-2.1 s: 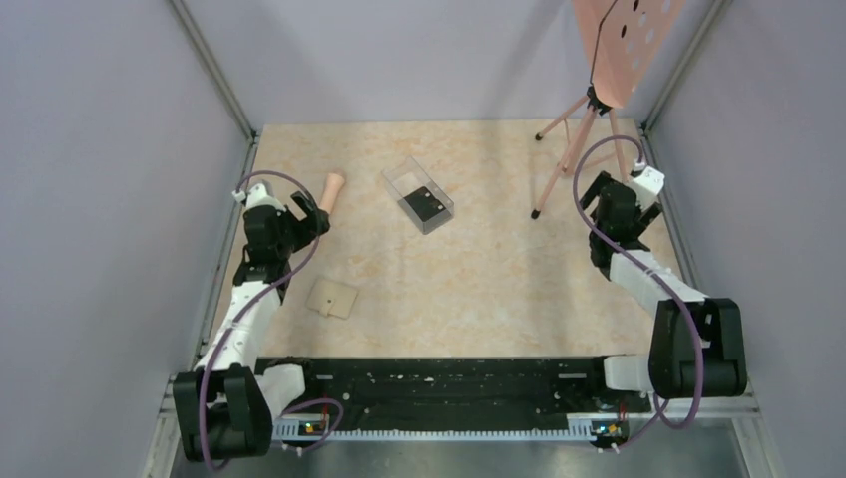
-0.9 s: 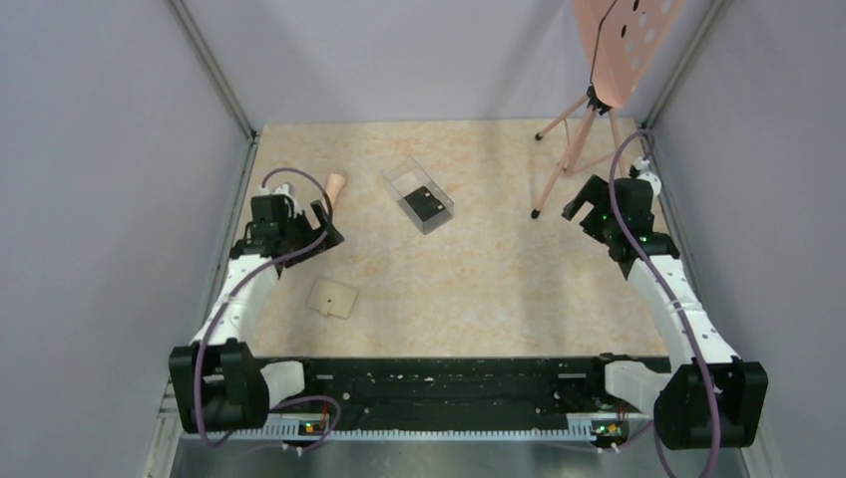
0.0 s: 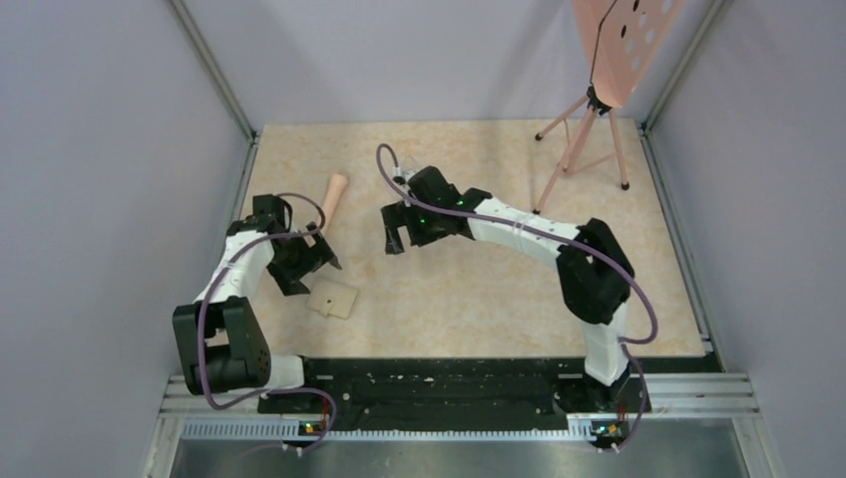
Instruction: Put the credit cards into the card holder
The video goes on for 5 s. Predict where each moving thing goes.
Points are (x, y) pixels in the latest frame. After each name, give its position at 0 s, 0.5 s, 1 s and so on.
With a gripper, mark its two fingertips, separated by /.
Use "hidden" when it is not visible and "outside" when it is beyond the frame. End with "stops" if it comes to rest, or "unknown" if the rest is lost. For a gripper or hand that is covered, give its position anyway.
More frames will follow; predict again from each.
beige card holder with blue sleeves: (333, 298) (333, 298) (336, 295) (354, 282) (353, 241) (374, 222) (386, 227) (392, 231) stops
robot's left gripper: (310, 291)/(339, 268) (315, 323)/(336, 296) (326, 307)/(336, 293) (338, 282)/(338, 282) (331, 267)/(343, 253) (350, 239)/(365, 227) (357, 235)/(371, 223) (363, 243)/(370, 237) (366, 248)/(373, 242) (374, 248)/(378, 245) (369, 256)/(376, 252)
robot's right gripper: (388, 252)/(418, 240) (357, 271)/(376, 266) (345, 287)/(356, 285) (357, 289)/(365, 290) (366, 255)/(366, 255) (382, 238)/(383, 238) (396, 240)/(397, 241) (402, 240)/(402, 240) (401, 245)/(402, 246) stops

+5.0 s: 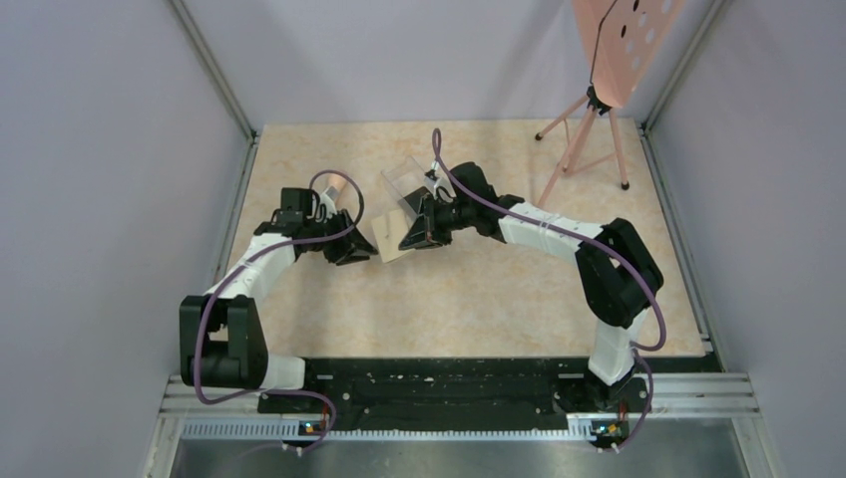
beige card holder with blue sleeves: (394, 236) (394, 238) (387, 237) (340, 230) (370, 235) (393, 248) (410, 266) (421, 269) (422, 260) (416, 256) (416, 254)
robot's left gripper: (369, 256)/(376, 251) (369, 252)/(376, 247) (370, 242)/(370, 242) (351, 209)/(351, 209) (368, 205)/(368, 205) (392, 239)/(392, 239) (399, 248)/(399, 248) (399, 243)/(399, 243) (401, 226)/(401, 226) (404, 222)/(404, 222) (389, 188)/(404, 223)
robot's right gripper: (402, 247)/(402, 247) (402, 248)/(403, 249) (399, 246)/(407, 249) (409, 216)/(435, 212) (409, 214)/(433, 200) (401, 220)/(413, 201) (397, 224)/(399, 211) (406, 240)/(404, 232) (416, 254)/(416, 243) (407, 252)/(412, 244) (411, 238)/(411, 237)

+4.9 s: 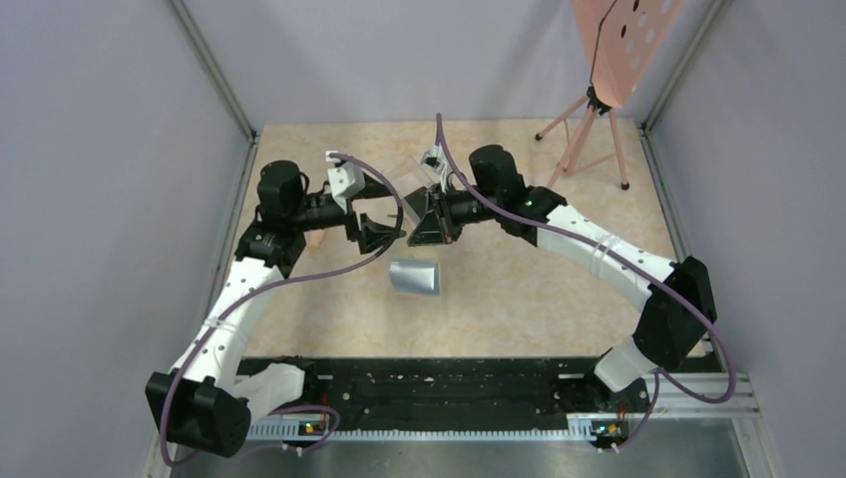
beige card holder with blue sleeves: (414, 257) (431, 236) (433, 233) (434, 233) (434, 234) (434, 239) (432, 244) (429, 244) (426, 249) stops
robot's left gripper: (394, 192)/(405, 229) (355, 206)/(386, 209) (372, 239)/(398, 235) (387, 248)/(409, 243) (396, 245)/(412, 242) (399, 246)/(413, 244) (410, 242)/(422, 239) (420, 235)/(424, 234) (417, 237)/(420, 237) (410, 238)/(418, 241) (415, 239)/(415, 243)
robot's right gripper: (409, 241)/(409, 240) (429, 215)/(429, 215) (433, 212)/(433, 212) (431, 212)/(431, 212) (431, 214)/(431, 214) (432, 218)/(432, 218) (427, 227)/(427, 227) (422, 223)/(422, 223) stops

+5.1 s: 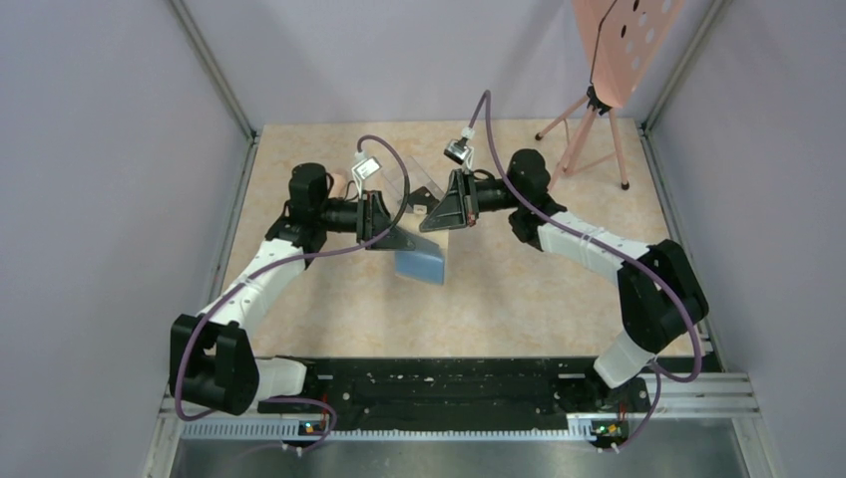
beige card holder with blue sleeves: (422, 248) (414, 258) (407, 267) (406, 275) (406, 282) (418, 286) (449, 284) (481, 283) (490, 283) stops
robot's left gripper: (415, 241)/(415, 244) (412, 244)/(412, 244) (405, 249)/(405, 249) (403, 270)/(403, 270) (404, 271)/(404, 271) (394, 252)/(407, 256) (385, 242)/(404, 244) (388, 252)/(406, 253) (388, 248)/(408, 248) (360, 234)/(389, 224) (347, 229)/(376, 216)
robot's right gripper: (418, 227)/(418, 227) (418, 228)/(419, 230) (436, 221)/(446, 219) (410, 254)/(421, 248) (410, 263)/(410, 263) (422, 267)/(422, 267) (467, 271)/(468, 271) (500, 281)/(500, 282) (510, 273)/(526, 302) (512, 273)/(539, 300) (466, 224)/(497, 242)

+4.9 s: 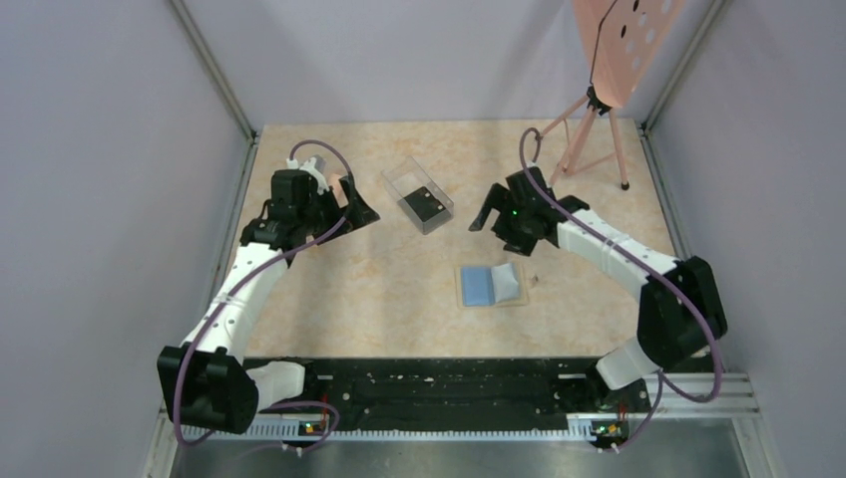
clear plastic box: (418, 195) (418, 195) (415, 195) (403, 223) (391, 248) (381, 262) (373, 265) (360, 265) stops
black credit card: (424, 203) (424, 203) (422, 203) (412, 226) (403, 248) (394, 259) (386, 263) (374, 264) stops
stack of black credit cards: (424, 203) (424, 203) (422, 203) (412, 226) (403, 248) (394, 259) (386, 263) (374, 264) stops
robot's left gripper: (347, 229)/(376, 216) (351, 230)/(380, 219) (352, 238)/(380, 228) (351, 241)/(380, 233) (354, 244)/(382, 235) (362, 259)/(387, 250) (366, 274)/(384, 266) (369, 277)/(383, 271) (376, 273)/(387, 268) (369, 274)/(385, 268) (374, 271)/(378, 270)
robot's right gripper: (473, 228)/(505, 246) (435, 211)/(460, 229) (434, 216)/(442, 221) (437, 223)/(439, 224) (425, 246)/(428, 246) (409, 253)/(420, 253) (400, 266)/(413, 269) (389, 263)/(400, 266) (387, 263)/(395, 266) stops

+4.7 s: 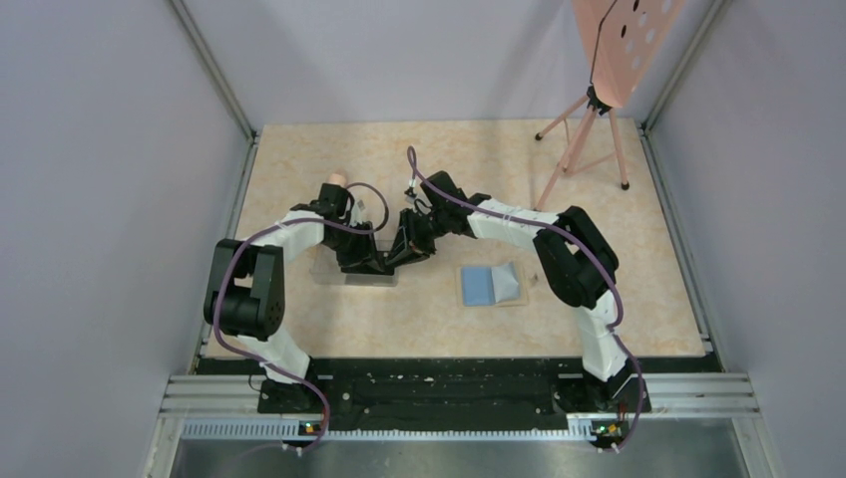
black credit card: (370, 263) (370, 263) (370, 263) (371, 263) (373, 262) (377, 260) (382, 259) (385, 259) (388, 255) (401, 228) (415, 220)
robot's left gripper: (369, 273)/(382, 269) (375, 271)/(376, 270) (373, 274)/(377, 273) (374, 273)/(374, 273) (375, 268)/(375, 268) (383, 265)/(385, 265) (388, 265)/(392, 265) (394, 265)/(397, 264) (392, 263)/(392, 263) (392, 233)/(392, 233) (411, 222)/(411, 222)
robot's right gripper: (386, 263)/(393, 265) (387, 263)/(392, 265) (387, 264)/(392, 266) (388, 265)/(392, 267) (388, 266)/(393, 268) (389, 266)/(393, 268) (389, 267)/(393, 268) (390, 268)/(394, 269) (395, 255)/(408, 258) (419, 235)/(437, 243) (426, 227)/(432, 233)

